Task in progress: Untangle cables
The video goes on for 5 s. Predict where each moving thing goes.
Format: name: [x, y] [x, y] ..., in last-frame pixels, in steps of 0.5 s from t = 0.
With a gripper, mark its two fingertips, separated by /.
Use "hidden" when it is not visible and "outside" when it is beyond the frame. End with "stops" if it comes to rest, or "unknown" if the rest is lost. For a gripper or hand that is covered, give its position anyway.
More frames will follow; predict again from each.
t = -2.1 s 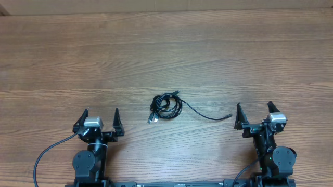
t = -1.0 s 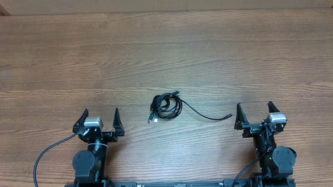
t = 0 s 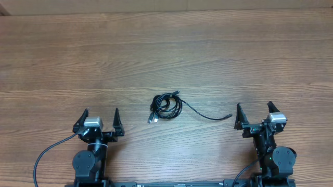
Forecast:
robot's left gripper: [88, 110]/[116, 109] [90, 110]/[118, 110] [91, 111]/[119, 113] [94, 106]/[121, 108] [100, 103]/[125, 105] [110, 101]/[134, 105] [121, 102]/[143, 108] [125, 102]/[146, 108] [127, 104]/[148, 110] [129, 89]/[150, 95] [144, 96]/[162, 104]

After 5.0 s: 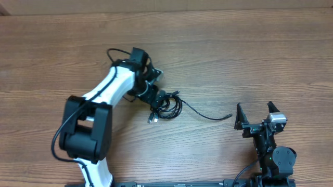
robot's left gripper: [143, 96]/[162, 104] [145, 97]/[163, 106] [146, 94]/[164, 103] [146, 94]/[164, 103] [148, 96]/[162, 102] [152, 100]/[157, 102] [154, 101]/[155, 101] stops

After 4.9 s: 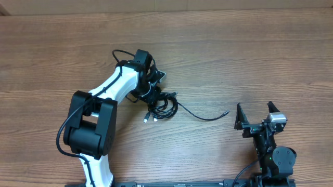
tangled black cable bundle: [168, 106] [168, 106] [168, 106] [168, 107] [168, 101] [169, 94] [170, 87] [169, 88] [169, 88] [169, 88] [170, 80]
robot's left gripper: [154, 101]/[155, 101] [154, 101]/[155, 101] [154, 101]/[155, 102] [154, 101]/[155, 102] [156, 89]/[157, 89] [157, 82]/[158, 82] [157, 82]/[158, 82] [157, 82]/[158, 82] [156, 82]/[157, 83] [156, 82]/[157, 83] [157, 74]/[158, 74]

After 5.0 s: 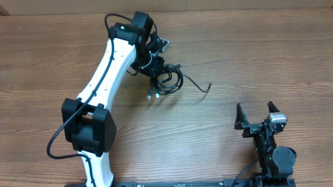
tangled black cable bundle: [170, 80] [171, 72] [170, 71] [169, 67] [168, 62] [168, 57] [167, 59] [166, 62] [168, 70] [178, 77] [186, 82]
robot's left gripper: [157, 74]/[158, 74] [158, 67]/[158, 67] [158, 66]/[159, 66] [153, 61]/[154, 61] [153, 57]/[153, 57] [152, 60]/[152, 59] [153, 67]/[153, 66] [155, 73]/[155, 72] [159, 81]/[160, 81] [167, 88]/[167, 88] [173, 93]/[173, 92]
robot's right gripper: [240, 105]/[268, 102] [240, 105]/[268, 102] [240, 105]/[268, 102] [240, 105]/[268, 102] [240, 105]/[268, 102] [240, 105]/[268, 102] [239, 104]/[262, 102] [236, 101]/[256, 102] [212, 89]/[217, 89] [184, 102]/[192, 100] [185, 97]/[195, 96]

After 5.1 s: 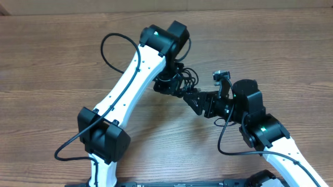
tangled black cable bundle: [187, 83] [190, 84] [193, 85] [193, 85] [193, 85] [190, 83] [191, 82] [195, 82] [199, 82] [196, 83] [185, 85]
robot's left gripper: [175, 94]/[176, 93] [181, 96]/[181, 95] [181, 96]/[182, 95] [182, 96]/[182, 95] [183, 96]/[183, 96] [182, 96]/[182, 96] [186, 97]/[186, 96] [190, 97]/[190, 97] [189, 92]/[189, 92] [176, 83]/[176, 83] [158, 84]/[158, 84]
robot's right gripper: [185, 97]/[195, 96] [188, 97]/[196, 96] [189, 96]/[197, 95] [189, 96]/[196, 96] [190, 96]/[197, 96] [190, 97]/[198, 97] [199, 91]/[208, 92] [208, 85]/[221, 87] [220, 80]/[237, 85] [224, 79]/[242, 85] [213, 82]/[234, 87]

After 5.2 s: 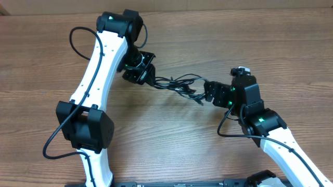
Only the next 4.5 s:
tangled black cable bundle: [181, 86] [154, 91] [135, 94] [133, 95] [133, 95] [133, 95] [133, 95] [134, 94] [147, 91] [167, 86]
robot's left gripper: [151, 85]/[151, 84] [139, 84]/[139, 84] [137, 84]/[138, 83] [106, 87]/[128, 73] [109, 91]/[129, 76] [119, 96]/[136, 80] [118, 94]/[134, 79] [124, 84]/[125, 83] [136, 80]/[137, 79] [161, 68]/[162, 68]
robot's right gripper: [206, 85]/[226, 89] [192, 93]/[208, 95] [188, 97]/[204, 98] [188, 97]/[204, 98] [188, 97]/[204, 97] [188, 98]/[204, 98] [189, 101]/[206, 101] [190, 101]/[207, 101] [188, 100]/[205, 100] [181, 97]/[193, 91]

